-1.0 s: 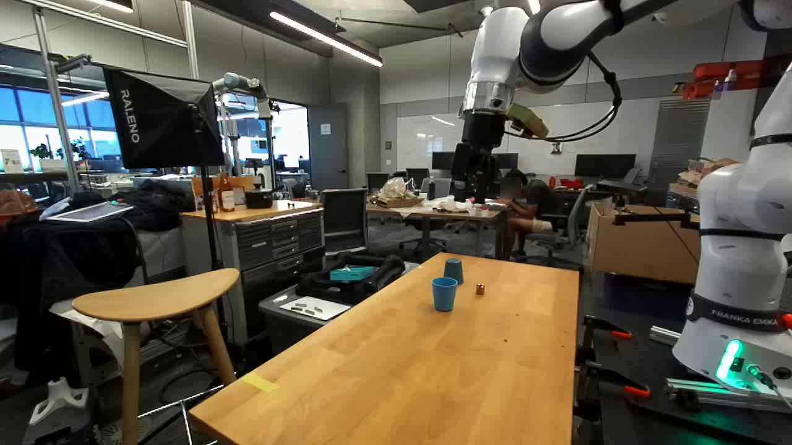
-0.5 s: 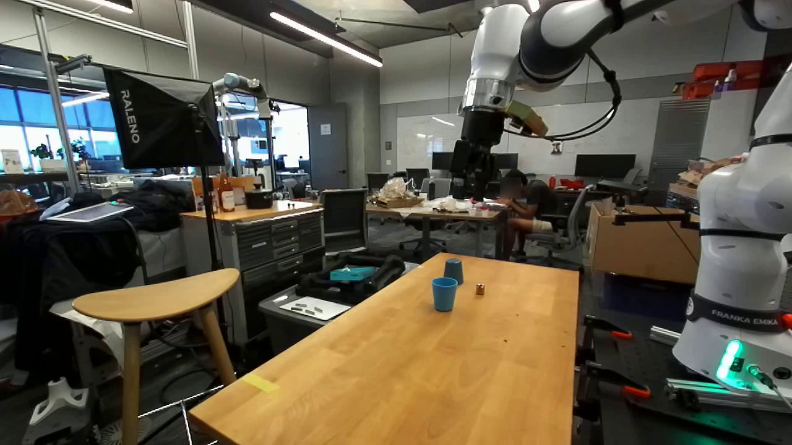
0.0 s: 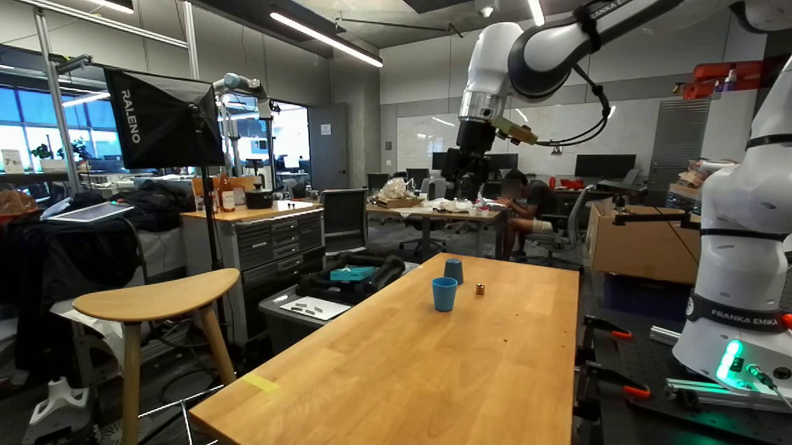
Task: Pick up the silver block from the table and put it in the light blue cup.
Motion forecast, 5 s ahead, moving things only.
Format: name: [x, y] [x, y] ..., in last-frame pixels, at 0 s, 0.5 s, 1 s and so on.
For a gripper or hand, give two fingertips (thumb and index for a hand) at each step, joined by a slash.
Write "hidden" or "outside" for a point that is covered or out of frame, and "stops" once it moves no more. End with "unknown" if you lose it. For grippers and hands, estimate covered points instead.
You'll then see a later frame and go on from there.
small silver block: [480, 289] [480, 289] [480, 289] [480, 289] [480, 289] [480, 289] [475, 283] [467, 271] [458, 260] [450, 259] [443, 259]
human hand: outside outside [669, 222]/[662, 231] [673, 233]/[664, 242] [673, 241]/[663, 251] [672, 245]/[662, 255] [676, 235]/[666, 245] [683, 214]/[673, 224] [690, 193]/[681, 203] [678, 204]/[670, 214] [664, 220]/[656, 229]
gripper: [470, 201]/[450, 200] [490, 203]/[466, 204] [500, 234]/[476, 236] [489, 258]/[465, 260] [492, 272]/[467, 274] [492, 281]/[467, 283] [489, 288]/[471, 289] [483, 288]/[474, 288] [465, 267]/[456, 266] [444, 249]/[435, 248] [445, 261]/[436, 260]

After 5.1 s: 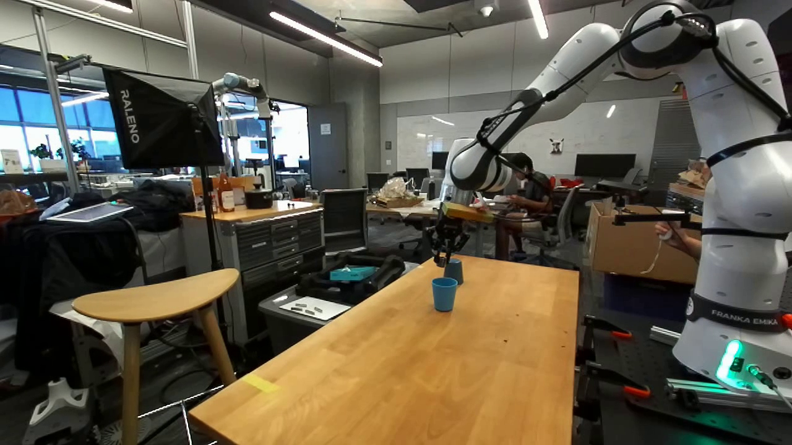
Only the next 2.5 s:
human hand: [662, 222]/[655, 231] [659, 225]/[651, 233] [659, 233]/[650, 243] [656, 238]/[646, 248] [660, 227]/[651, 236] [677, 217]/[668, 225]
gripper: [446, 263]/[437, 262] [449, 275]/[440, 275] [453, 284]/[444, 283] [458, 293]/[449, 294] [458, 292]/[447, 292] [448, 287]/[447, 287]

